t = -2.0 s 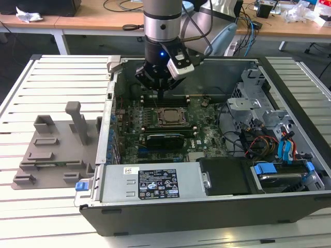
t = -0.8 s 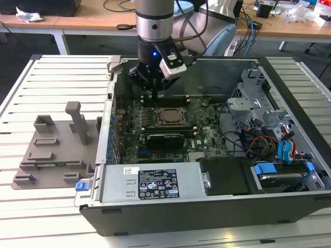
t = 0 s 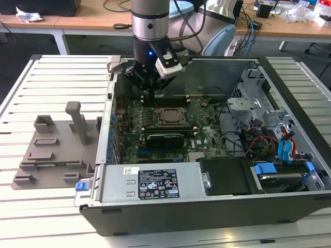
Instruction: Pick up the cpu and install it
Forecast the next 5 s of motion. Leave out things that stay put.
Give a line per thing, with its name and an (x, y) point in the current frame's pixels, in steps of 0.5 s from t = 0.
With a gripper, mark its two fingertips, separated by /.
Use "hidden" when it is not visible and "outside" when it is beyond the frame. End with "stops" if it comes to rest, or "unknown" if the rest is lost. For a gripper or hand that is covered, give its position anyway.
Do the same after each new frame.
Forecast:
gripper: (152, 101)/(151, 101) (149, 99)/(149, 99) (147, 98)/(147, 98) (147, 97)/(146, 97) (150, 96)/(150, 96) (152, 96)/(152, 96) (153, 96)/(153, 96) (154, 96)/(153, 96) (155, 96)/(155, 96) stops

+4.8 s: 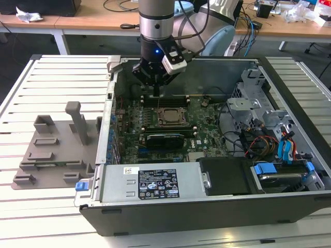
thin metal CPU socket lever: (159, 100) (162, 102) (166, 103) stops

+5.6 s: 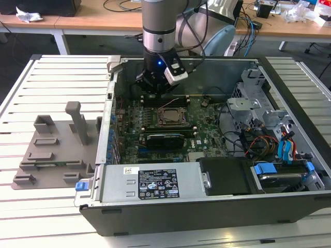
gripper: (159, 104)/(159, 104) (165, 104)/(165, 104) (169, 105)/(169, 105) (172, 106)/(171, 106) (174, 108)/(173, 108) (174, 109)/(174, 109) (175, 108)/(175, 108) (175, 108)/(175, 108) (176, 111)/(175, 111) (176, 113)/(176, 113) (176, 115)/(176, 115)

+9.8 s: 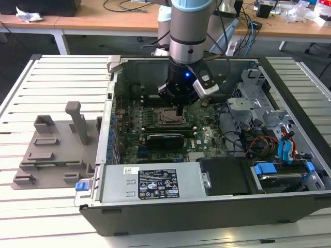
gripper: (179, 116)/(179, 116) (179, 119)/(179, 119) (179, 121)/(179, 121) (176, 122)/(175, 122) (172, 124)/(172, 124) (172, 125)/(172, 125) (171, 126)/(171, 126) (160, 128)/(160, 128) (156, 125)/(156, 125) (156, 124)/(156, 124) (159, 124)/(159, 124)

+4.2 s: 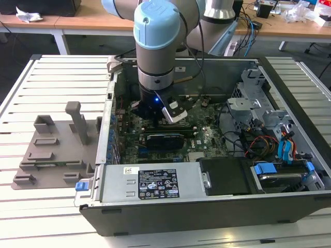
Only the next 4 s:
gripper: (156, 126)/(156, 126) (157, 124)/(157, 124) (160, 123)/(160, 123) (163, 122)/(163, 122) (167, 122)/(167, 122) (170, 121)/(170, 121) (174, 120)/(173, 120) (175, 118)/(175, 118) (177, 115)/(177, 115)

